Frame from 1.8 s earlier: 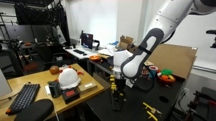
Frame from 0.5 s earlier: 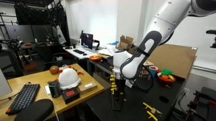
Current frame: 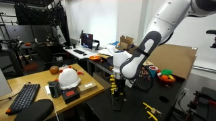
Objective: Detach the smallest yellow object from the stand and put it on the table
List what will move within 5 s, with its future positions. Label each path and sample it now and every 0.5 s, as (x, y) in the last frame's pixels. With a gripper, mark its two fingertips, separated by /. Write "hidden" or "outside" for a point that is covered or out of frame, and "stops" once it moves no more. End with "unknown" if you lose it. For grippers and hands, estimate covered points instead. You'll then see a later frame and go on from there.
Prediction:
smallest yellow T-handle hex key: (117, 96) (116, 95) (116, 95) (115, 95) (114, 96) (113, 96) (114, 95) (115, 94) (115, 93) (115, 90) (116, 88)
gripper: (122, 94)/(118, 100) (120, 96)/(119, 98) (120, 96)/(119, 97) (119, 97)/(119, 98) (118, 97)/(117, 99) (117, 95)/(116, 97) (118, 96)/(117, 97) (118, 96)/(117, 97) (118, 95)/(117, 96) (117, 93)/(116, 94) (119, 91)/(118, 93)

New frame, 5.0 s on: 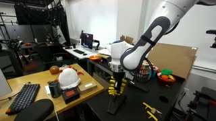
smallest yellow T-handle hex key: (116, 88) (121, 91) (126, 93) (130, 94) (134, 96) (138, 97) stops
gripper: (119, 91)/(118, 93) (124, 94)/(123, 95) (131, 95)/(130, 96) (136, 95)/(136, 95) (140, 98)/(140, 98) (143, 99)/(142, 100) (145, 101)/(144, 101) (144, 101)/(143, 101) stops

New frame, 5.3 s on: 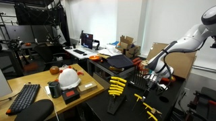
smallest yellow T-handle hex key: (138, 99) (137, 100) (135, 106) stops
gripper: (143, 102)/(143, 102) (143, 102)/(143, 102) (143, 102)/(142, 101) (138, 100)/(136, 100) (135, 96)/(131, 97) (134, 89)/(128, 92) (133, 85)/(128, 89) (129, 86)/(125, 91) (121, 87)/(119, 92) (115, 87)/(114, 93) (111, 89)/(111, 95)

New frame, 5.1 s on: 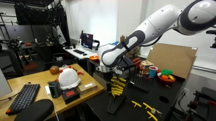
black stand with yellow hex keys: (117, 96) (117, 96) (117, 97) (117, 97) (119, 98) (122, 99) (124, 99) stops
gripper: (110, 89)/(111, 95) (109, 90)/(110, 97) (107, 93)/(109, 100) (110, 98)/(112, 105) (112, 100)/(115, 107) (119, 100)/(122, 107) (122, 99)/(126, 106) (116, 96)/(121, 102) (104, 89)/(107, 97) (98, 81)/(97, 89) (95, 74)/(91, 80)

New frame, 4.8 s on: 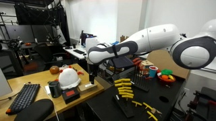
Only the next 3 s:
gripper: (96, 77)/(93, 83) (95, 70)/(89, 75) (99, 66)/(91, 70) (103, 66)/(95, 68) (106, 70)/(98, 71) (110, 73)/(102, 74) (111, 75)/(102, 75)

